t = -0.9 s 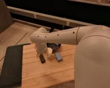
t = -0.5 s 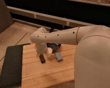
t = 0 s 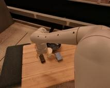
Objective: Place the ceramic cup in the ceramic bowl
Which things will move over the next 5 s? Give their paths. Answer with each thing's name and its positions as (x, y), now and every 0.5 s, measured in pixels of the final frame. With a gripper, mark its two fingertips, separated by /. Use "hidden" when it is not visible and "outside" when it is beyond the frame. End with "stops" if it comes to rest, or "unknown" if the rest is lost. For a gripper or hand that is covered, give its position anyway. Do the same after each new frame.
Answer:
white ceramic cup: (49, 52) (49, 52) (49, 52) (49, 52) (49, 52) (49, 52) (49, 52) (49, 52) (49, 52) (47, 51) (45, 49)
robot's right gripper: (38, 58)/(49, 57) (38, 58)/(49, 57) (38, 58)/(49, 57) (39, 54)/(49, 52) (41, 48)/(51, 46) (43, 49)/(52, 48) (47, 47)/(56, 46) (47, 49)/(56, 49) (48, 51)/(57, 51) (49, 52)/(53, 52) (49, 50)/(49, 50)

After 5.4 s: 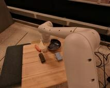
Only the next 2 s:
white ceramic cup: (43, 47) (43, 47) (46, 41) (51, 40) (54, 40)
robot's right gripper: (46, 46)/(47, 46) (46, 46)/(46, 46) (49, 40)/(50, 40) (55, 40)/(56, 40) (55, 40)/(58, 41)

